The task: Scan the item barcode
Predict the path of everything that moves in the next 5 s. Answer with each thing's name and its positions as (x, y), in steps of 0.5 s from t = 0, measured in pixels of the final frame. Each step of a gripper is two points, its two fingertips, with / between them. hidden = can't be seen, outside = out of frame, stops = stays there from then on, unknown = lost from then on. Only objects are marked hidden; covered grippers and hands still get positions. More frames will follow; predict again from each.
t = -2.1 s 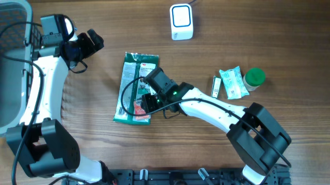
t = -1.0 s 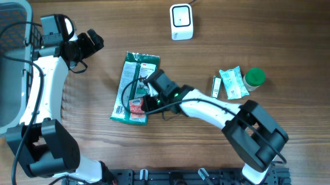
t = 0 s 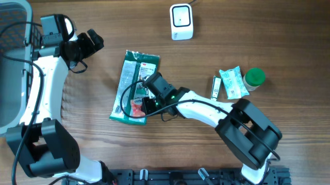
pink tissue pack: (138, 107) (143, 95) (161, 84) (183, 64) (209, 26) hidden hidden hidden hidden (235, 109) (235, 109)
robot's right gripper: (142, 110)/(145, 109) (148, 94)/(148, 94) (177, 77)/(177, 77) (187, 66)/(187, 65) (215, 6)/(216, 6) (189, 0)/(190, 0) (188, 10)/(188, 10) (190, 13)/(190, 13) (236, 61)/(237, 61) (219, 75)/(231, 75) (157, 85)/(165, 83)

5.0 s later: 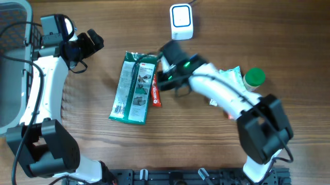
red coffee stick sachet: (155, 89) hidden (161, 85) (167, 84) (173, 83) (175, 82) (175, 82) (175, 82) (172, 81) (161, 77) (160, 77)
robot's left gripper: (82, 54)/(102, 41) (82, 54)/(102, 41) (82, 54)/(102, 41) (82, 54)/(102, 41) (82, 54)/(102, 41) (87, 56)/(106, 43) (118, 68)/(137, 59) (134, 72)/(153, 64) (136, 73)/(156, 64) (143, 73)/(160, 65) (156, 68)/(164, 65)
robot's right gripper: (157, 85)/(165, 83) (151, 94)/(158, 92) (165, 95)/(165, 95) (172, 89)/(182, 85) (177, 95)/(187, 92) (176, 95)/(185, 91) (177, 93)/(183, 91) (177, 92)/(181, 91) (179, 93)/(179, 93) (165, 86)/(165, 86) (163, 87)/(163, 87)

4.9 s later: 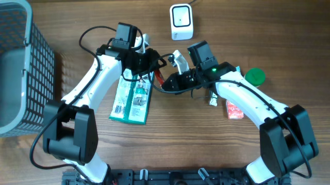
red coffee stick sachet: (160, 77) (161, 75) (162, 73) (161, 68) (162, 77) (160, 75) (156, 74) (159, 75) (155, 77) stops
robot's left gripper: (156, 68)/(164, 64) (156, 67)/(163, 64) (160, 67)/(164, 65) (162, 65)/(162, 65) (158, 70)/(158, 70) (154, 70)/(154, 70) (132, 70)/(137, 65) (133, 73)/(144, 61) (149, 68)/(152, 64) (154, 66)/(156, 63) (157, 67)/(157, 67)
robot's right gripper: (163, 87)/(163, 87) (164, 86)/(165, 86) (165, 85)/(166, 85) (160, 84)/(168, 82) (161, 80)/(171, 75) (163, 87)/(174, 77) (165, 81)/(173, 71) (166, 87)/(166, 87) (156, 85)/(157, 85) (157, 86)/(158, 86) (158, 84)/(160, 84)

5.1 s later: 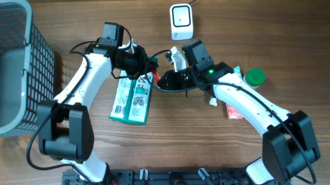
red coffee stick sachet: (156, 76) (157, 76) (159, 79) hidden hidden hidden hidden hidden (166, 97) (166, 67) (173, 29)
robot's left gripper: (157, 67)/(157, 67) (158, 68)/(158, 68) (158, 71)/(158, 71) (156, 73)/(156, 73) (156, 74)/(156, 74) (156, 74)/(156, 74) (150, 80)/(161, 59) (128, 76)/(141, 58) (104, 73)/(124, 61) (95, 63)/(119, 57) (95, 63)/(119, 58)
robot's right gripper: (158, 85)/(160, 84) (152, 85)/(159, 84) (157, 72)/(168, 65) (149, 89)/(157, 74) (156, 92)/(162, 80) (160, 92)/(163, 85) (165, 85)/(165, 85) (159, 92)/(160, 92) (175, 104)/(175, 104) (179, 90)/(179, 90) (187, 29)/(188, 29)

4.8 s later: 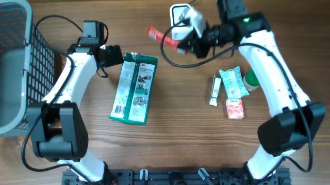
red coffee stick sachet: (167, 40) (184, 6) (184, 8) (186, 58) (186, 58) (191, 68) (197, 83) (202, 81) (206, 79) (209, 80) (211, 80)
robot's right gripper: (178, 43)/(178, 43) (194, 17)/(195, 17) (193, 25)/(194, 24) (202, 22)/(205, 19) (194, 58)/(200, 51) (198, 73)/(199, 73) (196, 82)/(206, 81) (183, 84)/(183, 84) (205, 89)/(206, 89) (163, 86)/(174, 86) (142, 93)/(159, 91)

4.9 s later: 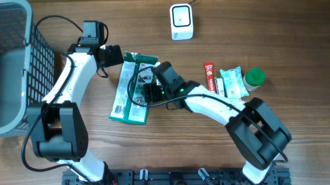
green 3M package: (134, 88) (134, 88) (134, 88) (136, 88) (143, 90) (144, 96) (147, 96) (150, 96) (153, 97) hidden hidden
robot's left gripper: (95, 63)/(119, 57) (95, 60)/(119, 55) (111, 75)/(118, 74) (117, 85)/(118, 85) (125, 85)/(126, 85) (136, 84)/(138, 84) (136, 84)/(138, 84) (135, 83)/(137, 83) (93, 78)/(112, 68) stops
robot's right gripper: (142, 93)/(158, 90) (143, 93)/(161, 90) (153, 86)/(170, 87) (161, 83)/(178, 86) (161, 84)/(178, 87) (150, 88)/(163, 92) (144, 91)/(152, 94) (150, 91)/(150, 91) (159, 90)/(159, 90) (182, 40)/(182, 39) outside

